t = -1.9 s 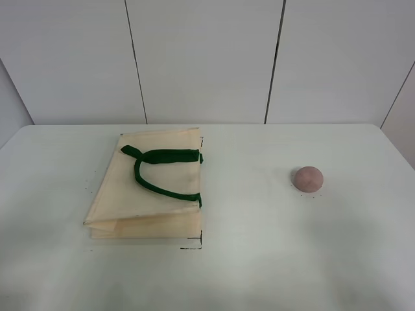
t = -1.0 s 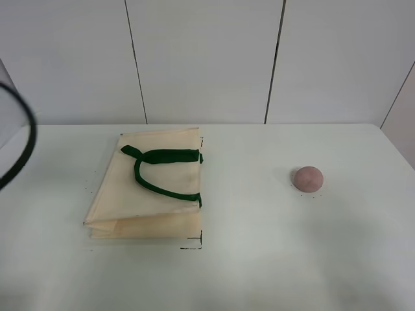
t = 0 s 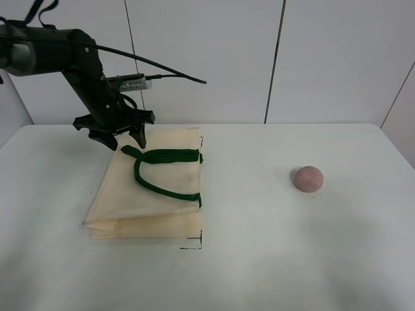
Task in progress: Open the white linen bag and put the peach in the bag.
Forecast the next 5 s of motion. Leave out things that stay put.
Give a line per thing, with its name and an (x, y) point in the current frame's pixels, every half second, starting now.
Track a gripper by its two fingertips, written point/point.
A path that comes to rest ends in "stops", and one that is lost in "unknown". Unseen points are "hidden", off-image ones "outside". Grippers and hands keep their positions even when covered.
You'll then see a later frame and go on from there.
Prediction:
linen bag with green handles: (150, 184) (150, 184) (150, 184) (150, 184) (148, 181) (146, 176) (145, 172) (148, 172) stops
left gripper: (115, 151)/(143, 148) (122, 168)/(149, 166) (126, 180)/(152, 179) (135, 180)/(146, 179) (132, 148)/(136, 148) (120, 93)/(124, 93) (112, 55)/(117, 55) (114, 54)/(119, 54) (117, 53)/(122, 53) stops
right gripper: outside outside outside outside outside outside outside outside (303, 163)/(341, 161) (297, 173)/(333, 169) (290, 185)/(323, 179)

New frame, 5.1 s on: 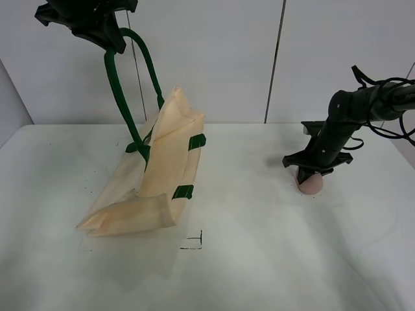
pink peach: (309, 179) (295, 149) (239, 127) (196, 137) (166, 154) (149, 177) stops
left gripper: (117, 52)/(123, 53) (117, 51)/(122, 52) (115, 47)/(120, 47) (113, 44)/(119, 45) stops
right gripper: (300, 184)/(313, 178) (286, 149)/(299, 144) (229, 127)/(243, 122) (183, 139)/(198, 135) (163, 143)/(200, 139) (205, 135)/(242, 129) (259, 128)/(297, 123) (295, 125)/(335, 122) (328, 150)/(376, 145) (387, 248)/(409, 245) outside

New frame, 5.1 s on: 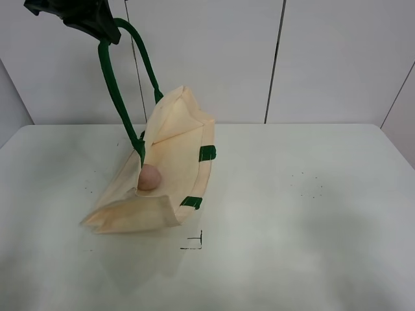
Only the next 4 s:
linen bag with green handles: (158, 169) (161, 176) (164, 186) (163, 190) stops
left gripper: (113, 43)/(118, 44) (118, 59)/(123, 59) (128, 105)/(141, 105) (133, 145)/(157, 145) (103, 144)/(129, 143) (61, 145)/(89, 143) (20, 181)/(41, 177) outside outside

